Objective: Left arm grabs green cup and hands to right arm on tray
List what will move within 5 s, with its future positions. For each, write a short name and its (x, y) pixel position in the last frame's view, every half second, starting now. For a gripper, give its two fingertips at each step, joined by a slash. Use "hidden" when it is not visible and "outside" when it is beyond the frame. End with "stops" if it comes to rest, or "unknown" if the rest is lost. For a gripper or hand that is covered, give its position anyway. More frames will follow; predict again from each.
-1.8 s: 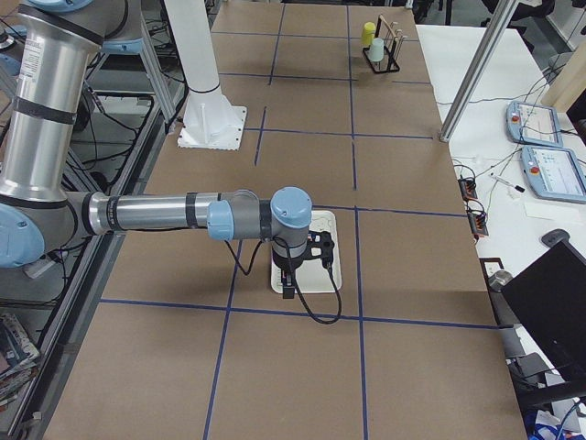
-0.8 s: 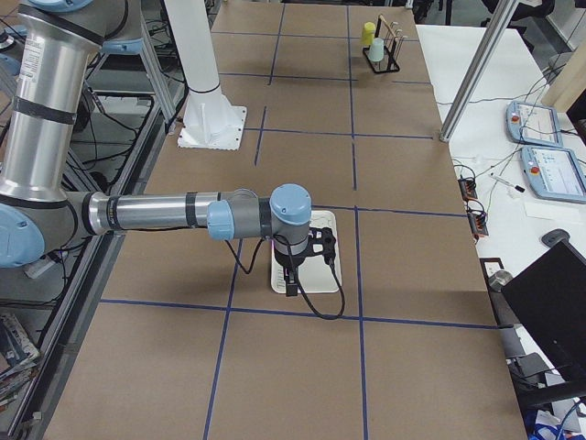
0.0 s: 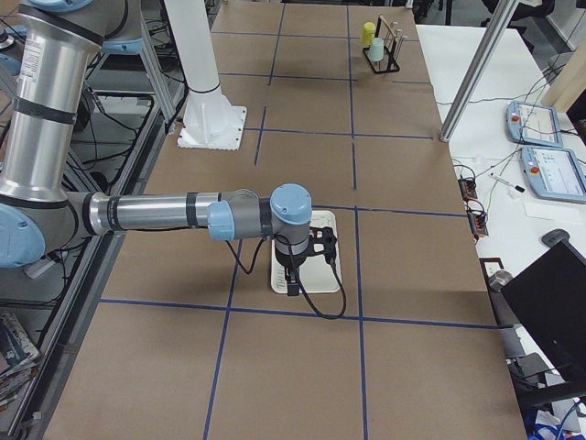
robot's left gripper: outside (351, 3)/(349, 11) (361, 20)/(362, 28) (367, 30)/(370, 40) (373, 32)/(376, 43) (376, 35)/(380, 47) (376, 40)/(379, 52) (374, 43)/(377, 55) stops

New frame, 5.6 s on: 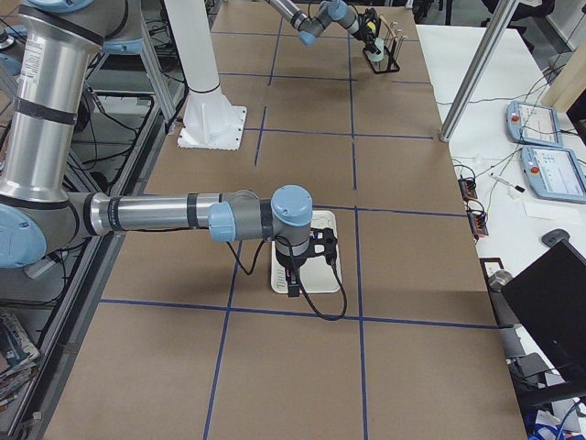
pale green cup: (376, 49) (376, 49) (378, 45) (380, 39) (381, 34) (373, 43) (365, 51) (356, 59) (341, 63) (325, 66) (312, 66)
robot's left gripper: (375, 44)/(378, 56) (376, 44)/(379, 55) (378, 45)/(380, 54) (381, 40)/(383, 49) (382, 30)/(384, 38) (379, 22)/(380, 29) (371, 38)/(374, 43) (358, 58)/(362, 58) (341, 67)/(347, 60) (323, 71)/(328, 62) (316, 71)/(320, 59)
robot's right gripper: (290, 262)/(293, 292) (290, 262)/(293, 292) (291, 262)/(293, 292) (290, 262)/(293, 292) (290, 262)/(293, 292) (294, 259)/(298, 289) (306, 244)/(308, 273) (316, 201)/(316, 229) (320, 154)/(320, 182) (315, 108)/(315, 137) (302, 85)/(302, 112)

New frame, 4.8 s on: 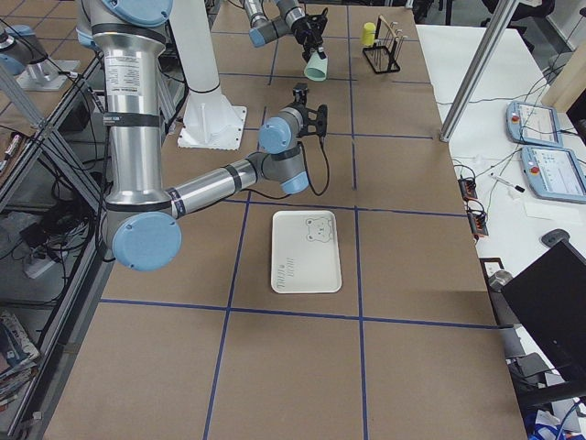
pale green cup: (316, 68) (308, 63) (305, 64) (303, 66) (301, 67) (298, 68) stops
robot's left gripper: (319, 72)/(324, 62) (311, 68)/(316, 55) (310, 73)/(314, 59) (306, 75)/(311, 62) (303, 76)/(307, 63) (297, 77)/(302, 64) stops
robot's right gripper: (307, 93)/(307, 121) (298, 77)/(297, 103) (294, 66)/(292, 90) (294, 59)/(291, 82) (298, 55)/(295, 78) (299, 52)/(295, 75) (298, 51)/(295, 73) (298, 51)/(295, 72) (298, 55)/(296, 68) (298, 57)/(296, 67) (297, 59)/(296, 66)

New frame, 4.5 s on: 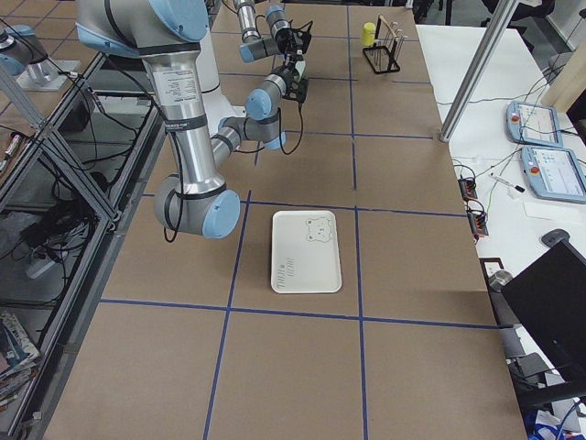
pale green cup: (296, 68) (296, 67) (296, 67) (296, 67) (297, 66) (308, 81) (322, 101) (336, 120) (332, 153) (327, 187) (323, 209)
robot's left gripper: (295, 77)/(300, 63) (296, 77)/(300, 63) (296, 77)/(303, 57) (301, 77)/(308, 58) (313, 76)/(319, 57) (333, 76)/(340, 61) (349, 62)/(355, 57) (354, 30)/(357, 30) (346, 16)/(344, 21) outside/(333, 6) outside/(318, 0)
robot's right gripper: (298, 57)/(296, 67) (297, 59)/(296, 66) (296, 63)/(296, 65) (296, 62)/(296, 63) (296, 61)/(296, 62) (306, 71)/(306, 72) (329, 98)/(328, 99) (341, 128)/(341, 129) (338, 158)/(338, 159) (329, 186)/(329, 187) (318, 204)/(318, 205)

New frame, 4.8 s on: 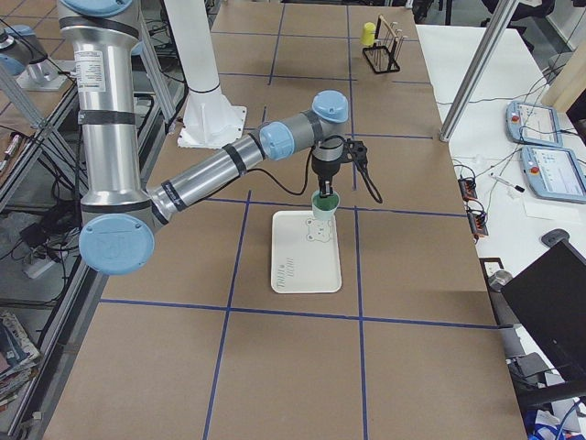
pale green cup: (325, 205) (319, 214) (314, 223) (308, 232) (308, 236) (309, 240) stops
robot's right gripper: (323, 196)/(323, 197) (313, 213)/(313, 214) (315, 221)/(315, 222) (308, 224)/(308, 225) (308, 231)/(308, 232) (310, 231)/(309, 237) (313, 215)/(314, 237) (312, 237)/(317, 262) (287, 271)/(291, 301) (279, 278)/(281, 309) (281, 276)/(283, 307)

